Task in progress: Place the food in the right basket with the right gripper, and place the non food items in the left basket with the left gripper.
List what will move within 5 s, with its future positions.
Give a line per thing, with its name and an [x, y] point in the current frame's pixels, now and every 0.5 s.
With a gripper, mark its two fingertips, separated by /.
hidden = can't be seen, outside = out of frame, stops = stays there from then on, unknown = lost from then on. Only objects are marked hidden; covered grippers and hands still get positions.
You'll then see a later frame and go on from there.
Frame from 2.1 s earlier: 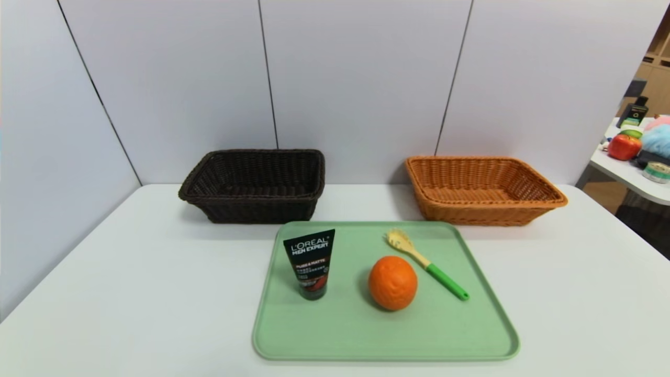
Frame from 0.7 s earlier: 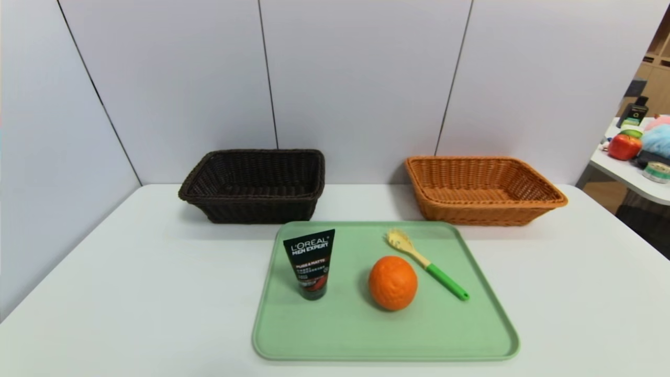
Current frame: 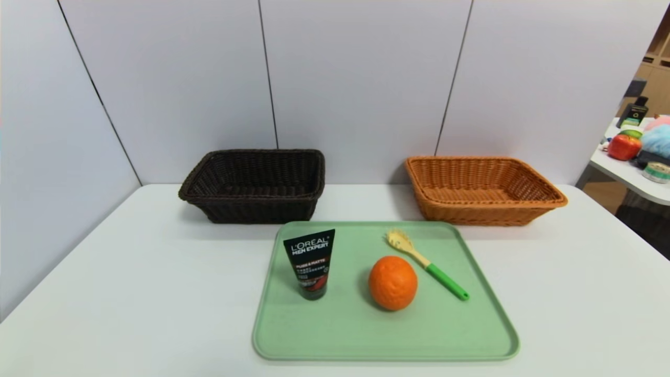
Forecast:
robot's left gripper: outside outside/[44, 297] [75, 258]/[135, 268] [141, 268]/[187, 285] [203, 271]/[241, 309] [252, 257]/[285, 298] [273, 260]/[302, 307] [301, 257]/[329, 300] [312, 260]/[340, 299] [314, 250]/[343, 286] [320, 255]/[336, 275]
robot's right gripper: outside outside [618, 329]/[668, 305] [571, 318]/[616, 298] [567, 324]/[611, 304] [567, 324]/[611, 304] [570, 324]/[614, 304] [575, 323]/[620, 302] [578, 325]/[623, 303] [581, 327]/[625, 305] [581, 330]/[625, 307]

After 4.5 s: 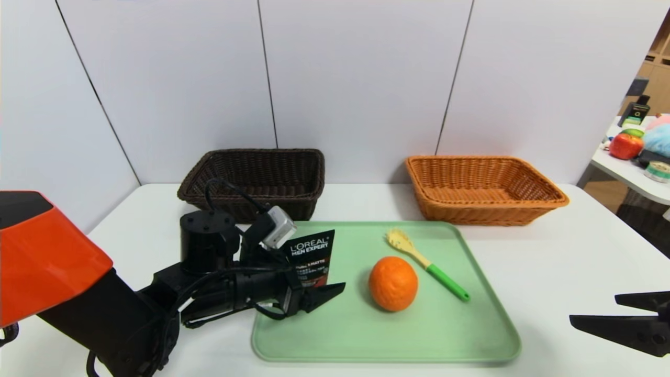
black L'Oreal tube: [311, 263] [312, 264] [305, 246] [288, 200] [259, 152] [251, 143] [256, 153] [258, 158] [261, 163] [262, 167] [263, 171]
robot's left gripper: [314, 250]/[343, 287] [319, 255]/[337, 276] [324, 255]/[330, 262] [309, 215]/[315, 221] [269, 149]/[276, 152] [260, 143]/[266, 146] [265, 153]/[271, 155] [269, 163]/[275, 165] [269, 162]/[275, 163] [262, 158]/[281, 164] [245, 137]/[272, 146]
robot's right gripper: [580, 326]/[625, 304] [581, 330]/[625, 307] [582, 331]/[626, 309] [581, 334]/[625, 311] [581, 336]/[624, 313] [580, 341]/[624, 318] [579, 349]/[623, 325] [578, 353]/[622, 330] stops

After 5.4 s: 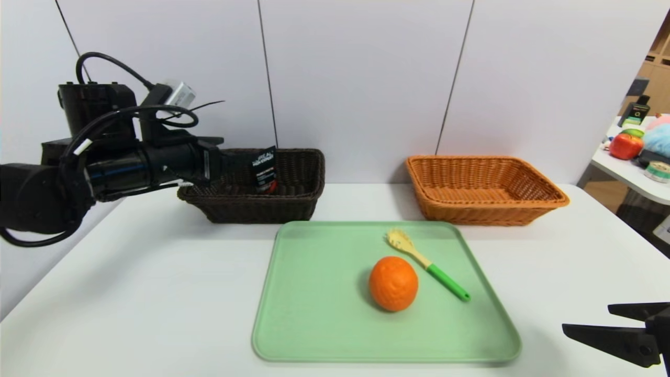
orange fruit: [393, 283] [393, 283] [393, 283] [393, 283] [393, 283] [393, 283] [393, 283] [393, 283] [393, 279] [398, 253] [418, 218]
robot's left gripper: [223, 146]/[257, 157] [248, 203]/[283, 229] [281, 236]/[317, 278] [283, 252]/[318, 297] [290, 261]/[324, 307] [285, 257]/[321, 299] stops
robot's right gripper: [573, 336]/[618, 315] [567, 333]/[612, 312] [569, 337]/[613, 317] [538, 310]/[578, 283] [465, 280]/[499, 250] [405, 261]/[442, 233] [390, 277]/[430, 248] [375, 299]/[414, 266] [376, 308]/[408, 280] [381, 296]/[405, 275] [407, 210]/[435, 199]

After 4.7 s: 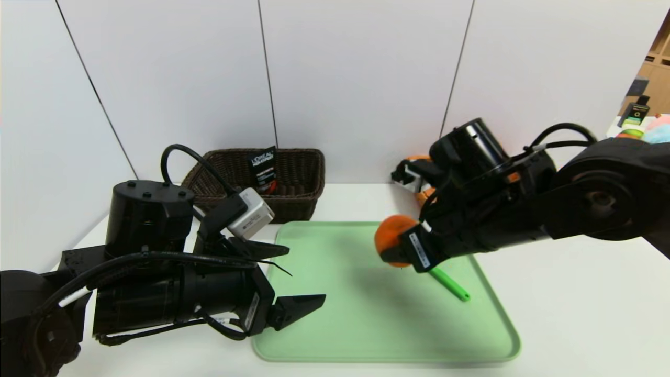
orange fruit: [400, 241] [434, 197] [469, 154] [474, 159] [474, 172] [472, 180] stops
robot's left gripper: [285, 257]/[321, 300] [286, 255]/[322, 298] [287, 256]/[322, 299] [287, 257]/[322, 300] [286, 259]/[322, 302] [286, 260]/[322, 303] [287, 258]/[322, 301] [286, 256]/[321, 299] [291, 251]/[327, 293] [335, 252]/[374, 300] [372, 252]/[418, 302]
robot's right gripper: [387, 260]/[413, 243] [418, 177]/[448, 171] [455, 156]/[483, 155] [466, 170]/[493, 170] [464, 181]/[490, 180] [461, 184]/[492, 184] [461, 179]/[498, 178] [482, 153]/[528, 151] [520, 193]/[578, 188] [565, 256]/[630, 248] [576, 271]/[642, 267]

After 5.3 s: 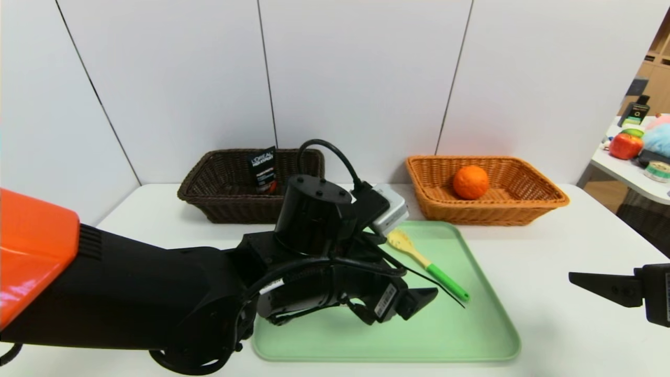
robot's left gripper: [383, 246]/[431, 294] [390, 239]/[445, 277] [395, 241]/[452, 271] [392, 244]/[447, 263] [391, 253]/[445, 269] [392, 253]/[446, 269] [398, 254]/[452, 268] [401, 256]/[454, 271] [400, 258]/[452, 273] [400, 256]/[453, 271] [391, 250]/[442, 262]
robot's right gripper: [580, 280]/[645, 275] [583, 297]/[649, 292] [587, 312]/[650, 307] [585, 323]/[647, 317] [581, 331]/[641, 324] [580, 332]/[639, 325] [580, 336]/[639, 329] [580, 341]/[638, 333] [580, 343]/[638, 334] [581, 341]/[638, 333] [587, 338]/[644, 329]

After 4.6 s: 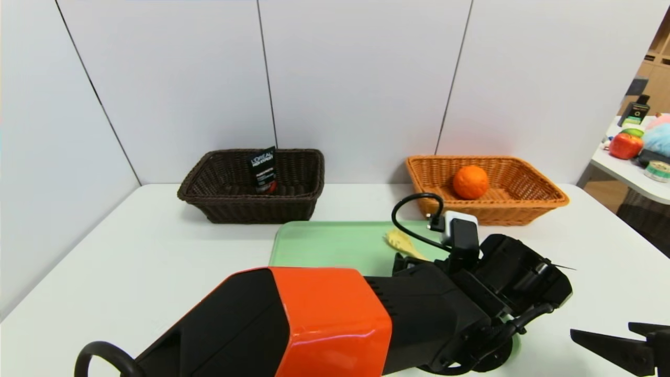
robot's left gripper: [399, 255]/[452, 269] [388, 249]/[439, 261] [389, 242]/[441, 253] [392, 246]/[444, 257] [393, 249]/[447, 262] [394, 253]/[449, 266] [397, 256]/[452, 268] [397, 258]/[451, 271] stops

